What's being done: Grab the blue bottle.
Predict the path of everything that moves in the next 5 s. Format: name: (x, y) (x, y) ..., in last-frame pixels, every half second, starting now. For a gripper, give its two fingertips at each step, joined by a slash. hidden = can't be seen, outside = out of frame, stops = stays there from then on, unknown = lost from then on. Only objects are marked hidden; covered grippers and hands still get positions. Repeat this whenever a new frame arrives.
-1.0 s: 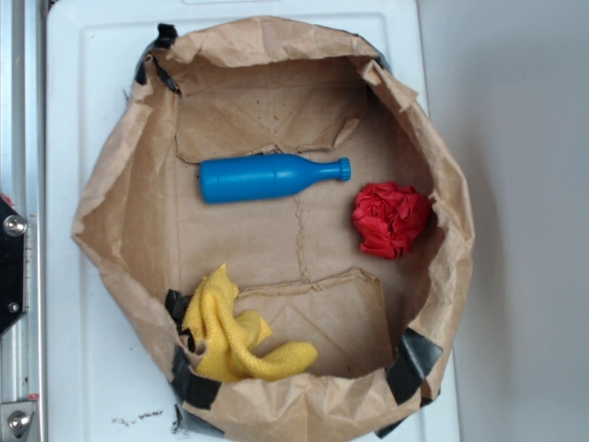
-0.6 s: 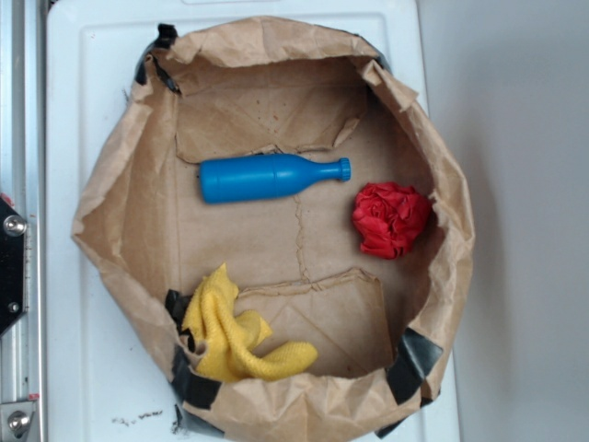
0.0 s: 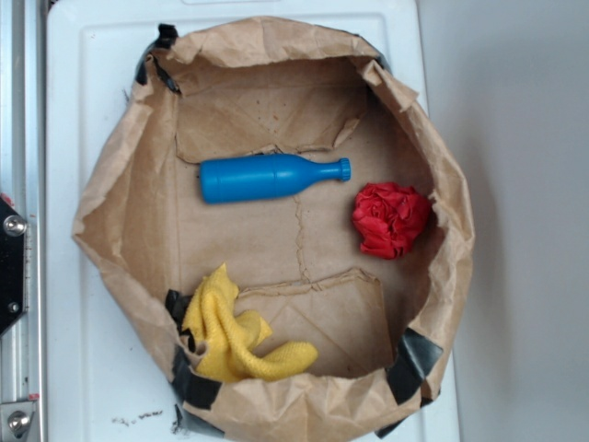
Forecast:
blue plastic bottle: (267, 177) (267, 177) (267, 177) (267, 177) (267, 177) (267, 176) (268, 175) (264, 174) (265, 178) (236, 175) (203, 166)
black robot gripper: outside (164, 269)/(214, 173) (186, 250)/(238, 162) (214, 227)/(269, 148) (241, 204)/(300, 134) (271, 209)/(287, 128) (304, 204)/(296, 134) (297, 201)/(292, 138) (294, 195)/(291, 157) (265, 194)/(262, 153) (233, 188)/(230, 143)

